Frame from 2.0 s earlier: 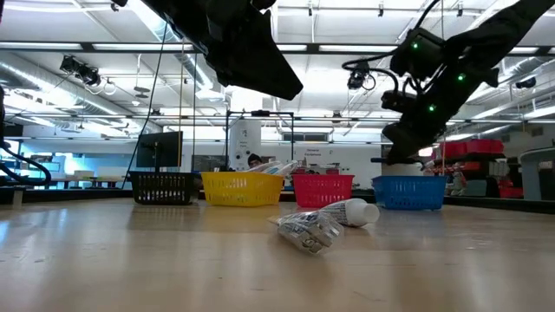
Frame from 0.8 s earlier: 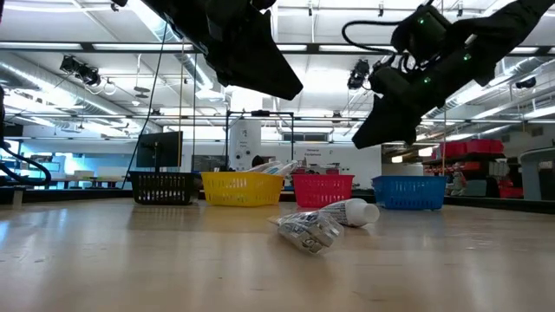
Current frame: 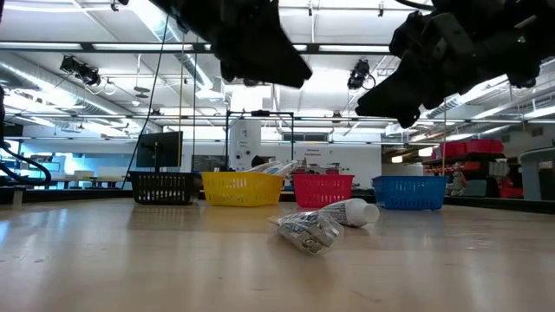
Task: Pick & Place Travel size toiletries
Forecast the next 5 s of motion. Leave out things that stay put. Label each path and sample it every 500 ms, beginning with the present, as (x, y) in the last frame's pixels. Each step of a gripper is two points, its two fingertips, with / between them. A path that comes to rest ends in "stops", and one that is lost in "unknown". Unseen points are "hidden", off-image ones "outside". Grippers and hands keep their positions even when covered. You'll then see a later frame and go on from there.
clear plastic-wrapped toiletry packet: (309, 231) (309, 231) (309, 231) (319, 232) (349, 226) (266, 182) (216, 164) (189, 163) (173, 163) hidden hidden
robot's left gripper: (301, 86)/(308, 79) (311, 51)/(303, 35) (292, 181)/(259, 170) (307, 251)/(273, 261) (302, 253)/(293, 256) (250, 197)/(248, 198) (175, 131)/(176, 132) (173, 164)/(175, 165) (170, 166)/(173, 167) (167, 165)/(176, 169) (223, 156)/(229, 158)
robot's right gripper: (358, 105)/(356, 112) (358, 125)/(356, 130) (351, 128)/(351, 134) (355, 152)/(354, 157) (355, 155)/(354, 161) (355, 156)/(354, 161) (352, 150)/(352, 156) (352, 150)/(351, 156) (351, 149)/(351, 154) (355, 145)/(353, 150) (360, 135)/(354, 142)

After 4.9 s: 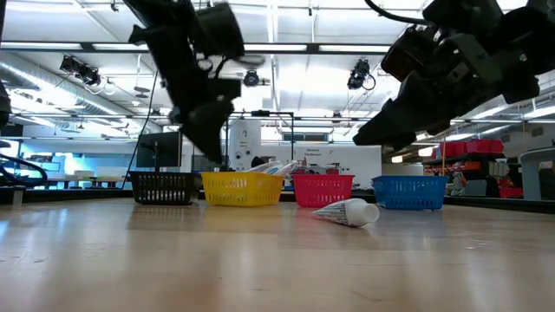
white toothpaste tube with round cap: (348, 212) (348, 212) (348, 212) (348, 212) (346, 212) (341, 211) (336, 211) (334, 211) (334, 211) (325, 209) (316, 208)
robot's left gripper: (211, 161)/(217, 163) (280, 110)/(282, 102) (297, 174)/(303, 167) (296, 194)/(300, 190) (296, 194)/(301, 189) (300, 189)/(299, 190) (301, 188)/(299, 191) (299, 191)/(297, 192) (297, 189)/(292, 197) (305, 204)/(300, 217) (311, 202)/(304, 216)
robot's right gripper: (359, 136)/(354, 142) (360, 124)/(355, 132) (357, 135)/(350, 141) (363, 158)/(355, 159) (362, 164)/(363, 175) (364, 205)/(371, 215) (333, 194)/(342, 204) (322, 192)/(330, 202) (328, 195)/(336, 204) (330, 199)/(338, 207) (317, 209)/(324, 217)

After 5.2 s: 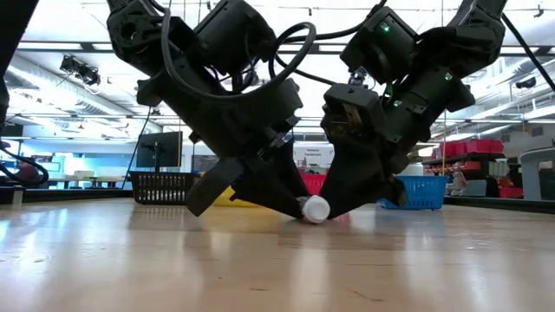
white toothpaste tube with round cap: (313, 208) (313, 200) (343, 133) (331, 144) hidden hidden hidden hidden hidden hidden hidden
robot's left gripper: (310, 205)/(304, 215) (301, 212)/(301, 212) (322, 141)/(322, 142) (317, 152)/(317, 153) (308, 155)/(312, 160) (290, 137)/(293, 143) (257, 78)/(261, 78) (258, 83)/(261, 85) stops
robot's right gripper: (317, 210)/(325, 218) (345, 192)/(347, 199) (432, 138)/(434, 147) (459, 133)/(457, 143) (450, 131)/(449, 141) outside outside outside outside outside outside

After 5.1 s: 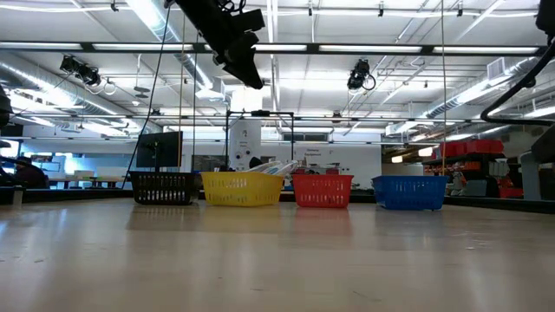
robot's left gripper: (257, 86)/(260, 87) (257, 86)/(260, 87) (255, 88)/(258, 89) (242, 108)/(245, 108) (260, 96)/(264, 95) (247, 99)/(251, 99) (193, 39)/(195, 36) (159, 36)/(158, 31) (152, 65)/(151, 61) (155, 76)/(155, 72) (155, 76)/(155, 72)
robot's right gripper: outside outside (516, 199)/(529, 205) (366, 106)/(371, 110) (333, 131)/(336, 134) (317, 149)/(324, 152) (344, 73)/(346, 76) (417, 39)/(417, 39) (442, 34)/(442, 34) (430, 55)/(430, 55) (427, 67)/(427, 67)

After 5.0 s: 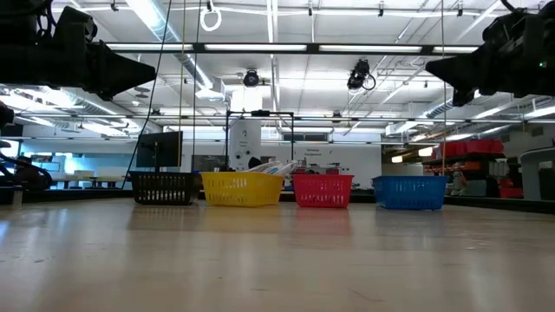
robot's right gripper: (427, 67)/(427, 67) (422, 99)/(422, 99) stops

